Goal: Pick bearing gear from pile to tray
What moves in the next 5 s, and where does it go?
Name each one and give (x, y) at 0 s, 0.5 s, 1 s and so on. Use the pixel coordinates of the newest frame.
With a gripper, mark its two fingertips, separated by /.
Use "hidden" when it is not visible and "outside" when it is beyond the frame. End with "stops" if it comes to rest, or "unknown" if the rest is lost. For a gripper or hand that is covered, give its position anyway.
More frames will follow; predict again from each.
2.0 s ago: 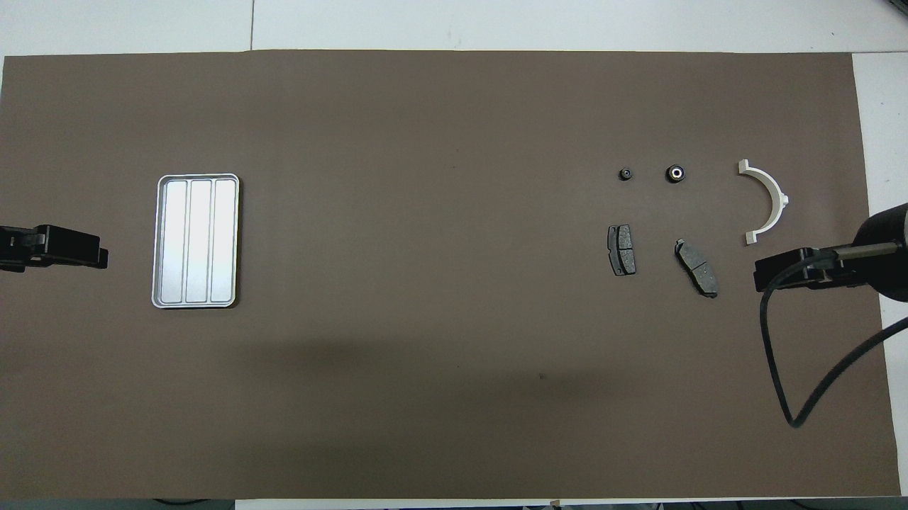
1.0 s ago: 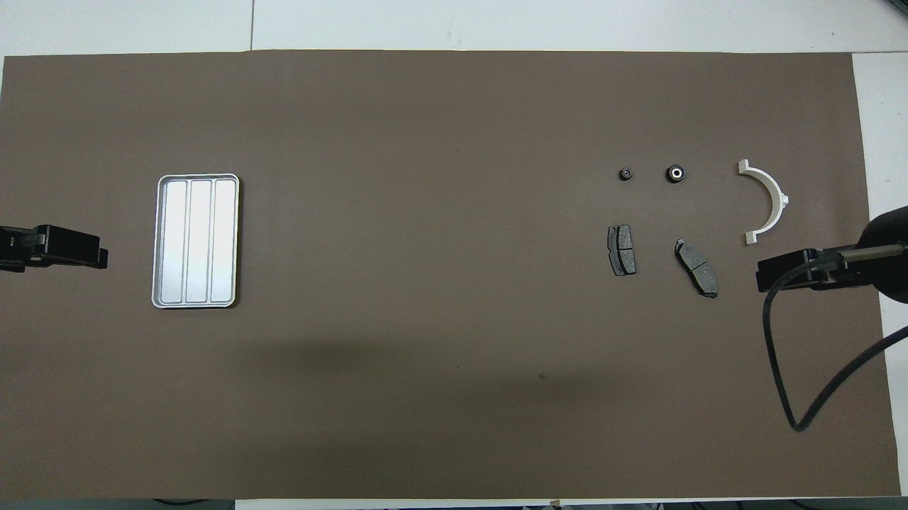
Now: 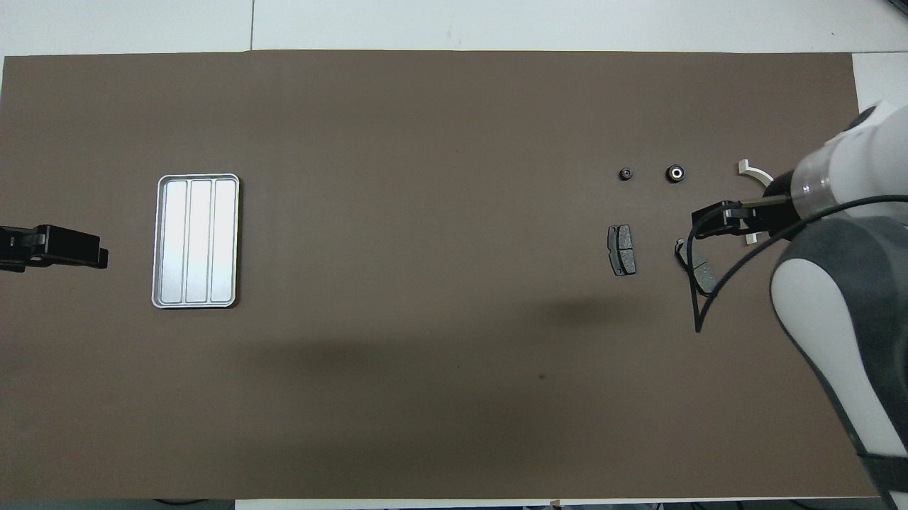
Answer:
robot's left gripper: (97, 258)/(18, 263) (100, 248)/(22, 253) (132, 228)/(60, 233) (142, 216)/(71, 222) (147, 215)/(77, 219) (148, 213)/(78, 220) (148, 210)/(78, 219) (158, 211)/(88, 218) (157, 209)/(87, 217) (155, 213)/(85, 221) (155, 220)/(87, 228)
robot's right gripper: (767, 228)/(699, 230) (699, 207)/(645, 199) (674, 198)/(626, 183) (659, 188)/(612, 175) (651, 180)/(612, 168) (642, 178)/(614, 167) (629, 173)/(617, 169) (644, 174)/(631, 170) (570, 197)/(556, 191) (448, 247)/(436, 238) (410, 262)/(400, 253)

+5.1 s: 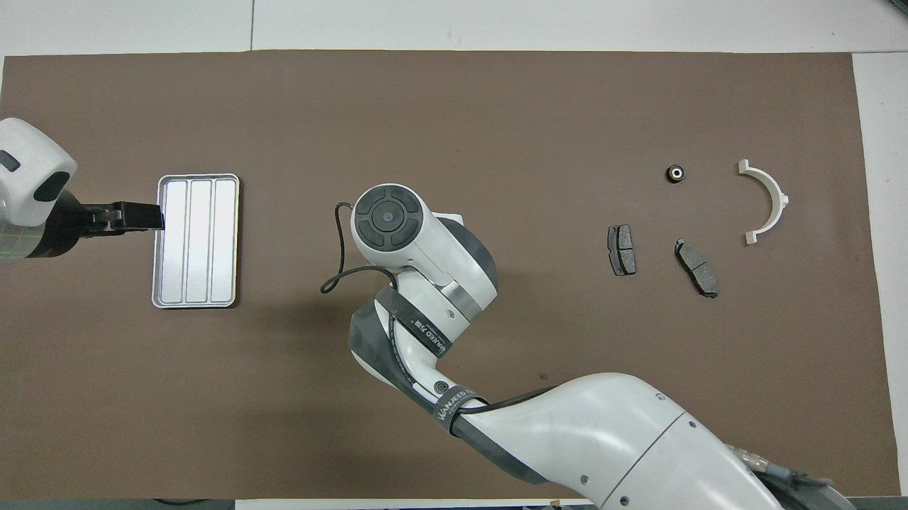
robot's left gripper: (151, 220)/(83, 229) (175, 219)/(111, 228) (184, 218)/(121, 229) (338, 204)/(280, 225) (427, 208)/(382, 228) (425, 229)/(383, 249) (419, 253)/(377, 272) (424, 251)/(386, 267) (424, 254)/(387, 268) (419, 257)/(394, 267) (410, 254)/(398, 259)
robot's right gripper: (411, 261)/(402, 252) (414, 264)/(405, 256) (478, 240)/(440, 209) (642, 176)/(587, 151) (719, 177)/(669, 158) (712, 194)/(665, 176) (704, 191)/(658, 174) (700, 190)/(659, 175) (687, 183)/(668, 176) (687, 183)/(668, 176) (702, 184)/(683, 179)

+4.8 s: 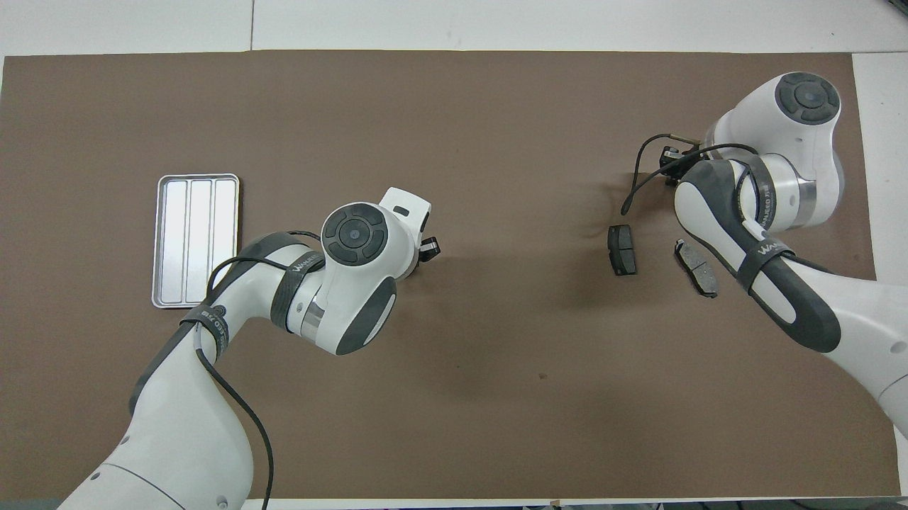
small black bearing gear: hidden hidden (156, 225) (171, 255) (185, 264) (190, 266) stops
larger black bearing gear: (675, 174) hidden hidden hidden hidden hidden hidden (438, 239) (438, 239) (438, 239) hidden
robot's left gripper: (413, 258)/(401, 262) (337, 214)/(324, 217) (139, 222)/(125, 222) (173, 254)/(160, 254) (183, 262)/(170, 262) (189, 265)/(177, 265) (196, 266)/(183, 266) (206, 265)/(180, 264) (318, 222)/(267, 234) (444, 227)/(399, 245) (451, 210)/(408, 228)
robot's right gripper: (696, 187)/(678, 181) (721, 183)/(699, 178) (657, 188)/(635, 181) (508, 225)/(490, 213) (450, 248)/(435, 236) (442, 247)/(428, 236) (465, 243)/(432, 213) (576, 184)/(526, 158) (708, 149)/(648, 143) (731, 147)/(671, 143) (740, 142)/(677, 143)

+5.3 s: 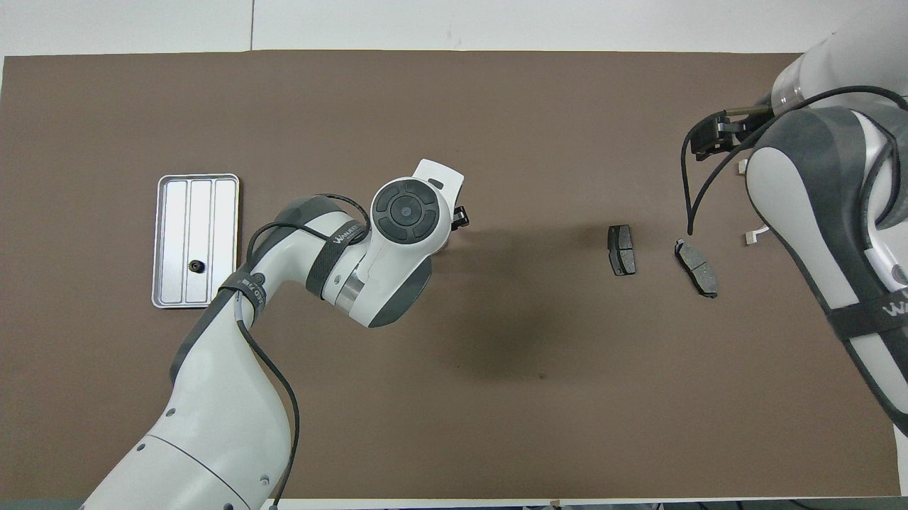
larger black bearing gear: hidden hidden hidden hidden hidden hidden hidden hidden hidden (294, 177) (236, 189)
robot's left gripper: (447, 223)/(405, 240) (446, 232)/(405, 248) (452, 231)/(410, 247) (465, 240)/(423, 254) (460, 238)/(417, 251) (447, 230)/(406, 244) (452, 235)/(414, 247) (449, 237)/(423, 246) (440, 234)/(423, 240) (366, 196)/(347, 200) (200, 188)/(179, 188)
robot's right gripper: (765, 150)/(699, 153) (815, 185)/(742, 188) (828, 217)/(748, 223) (817, 227)/(741, 228) (829, 228)/(751, 230) (834, 228)/(755, 230) stops

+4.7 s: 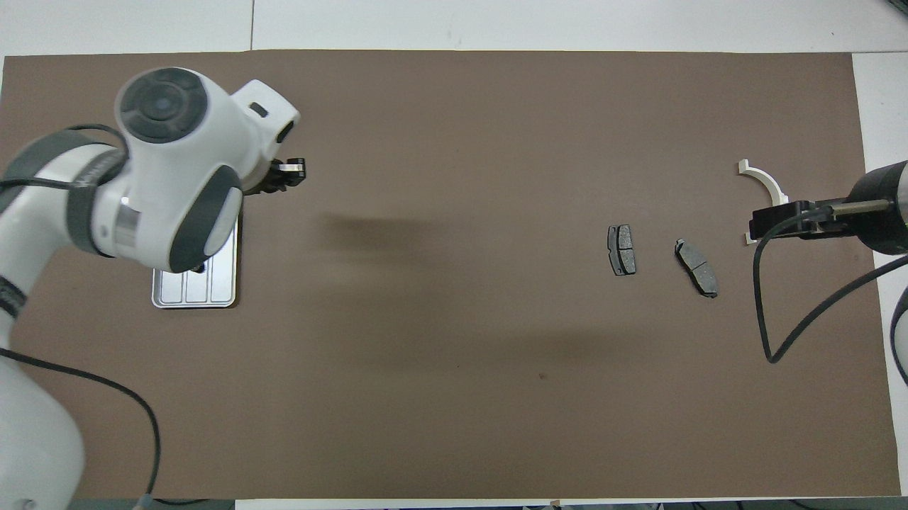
larger black bearing gear: (294, 177) (208, 197) (202, 223) stops
robot's left gripper: (279, 183)/(257, 185) (211, 199)/(191, 199) (199, 222)/(180, 222) (195, 226)/(176, 225) (203, 224)/(184, 224) (210, 220)/(167, 219) (83, 138)/(10, 144) outside (81, 212)/outside (97, 225)/(10, 234) (98, 225)/(11, 233)

